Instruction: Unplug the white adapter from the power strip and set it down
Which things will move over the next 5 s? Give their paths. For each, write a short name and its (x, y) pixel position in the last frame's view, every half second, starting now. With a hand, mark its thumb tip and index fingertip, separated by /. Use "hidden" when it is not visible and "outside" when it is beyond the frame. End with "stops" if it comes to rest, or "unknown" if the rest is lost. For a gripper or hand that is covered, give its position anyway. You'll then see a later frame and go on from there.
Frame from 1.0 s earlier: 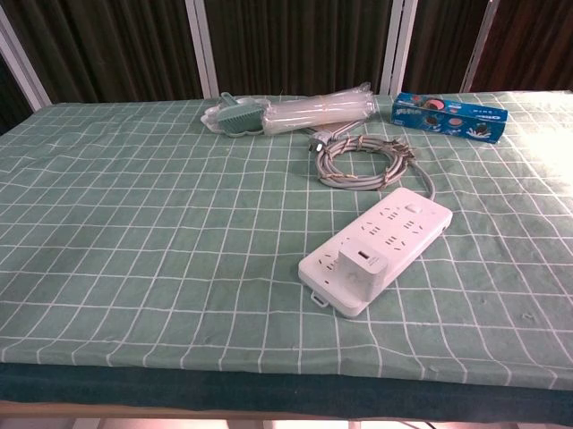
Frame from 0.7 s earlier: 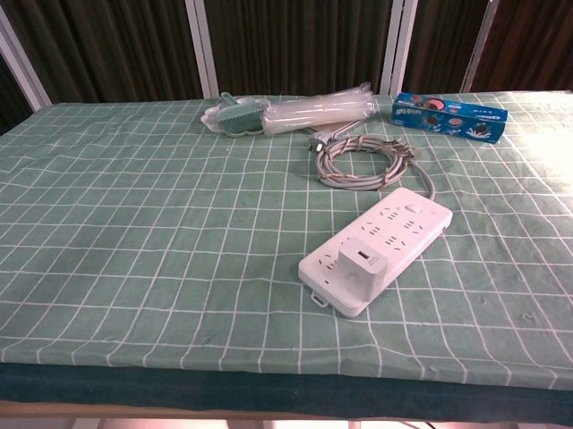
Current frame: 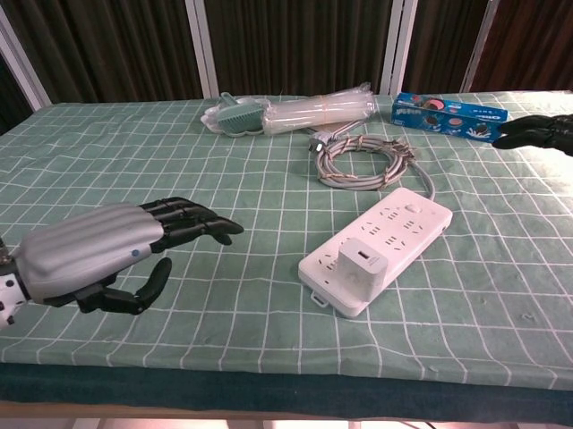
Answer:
left robot hand: (167, 261)/(242, 230) (236, 263)/(307, 232) (259, 271)/(322, 244) (274, 279)/(333, 255) (280, 283)/(338, 258) (279, 286)/(338, 260) (278, 286)/(338, 259) (278, 285)/(338, 259) (278, 286)/(338, 259) stops
right robot hand: (571, 264)/(493, 144) (546, 269)/(460, 146) (540, 272)/(452, 149) (534, 279)/(446, 156) (511, 286)/(419, 166) (463, 301)/(368, 197) (424, 310)/(341, 234) (398, 304)/(336, 244) (389, 302)/(335, 249) (382, 302)/(337, 256) (378, 303)/(338, 261)

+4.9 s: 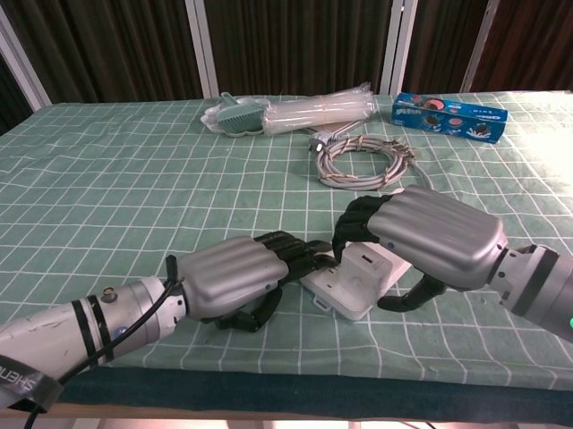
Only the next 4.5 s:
white adapter: (365, 273) (364, 272) (363, 272) (366, 271) (369, 268) (379, 256) (524, 227) (542, 260) (540, 291) (540, 291)
left robot hand: (277, 290)/(338, 263) (277, 291)/(336, 263) (278, 292)/(335, 263) (281, 296)/(339, 266) (283, 298)/(341, 267) (281, 295)/(344, 268) (240, 232)/(298, 196) (200, 216)/(255, 171) (171, 210)/(223, 159) outside
right robot hand: (379, 303)/(338, 260) (377, 302)/(336, 262) (376, 303)/(334, 265) (380, 303)/(338, 261) (381, 300)/(342, 254) (388, 292)/(350, 242) (544, 259)/(492, 216) (570, 272)/(515, 215) (571, 286)/(517, 218) outside

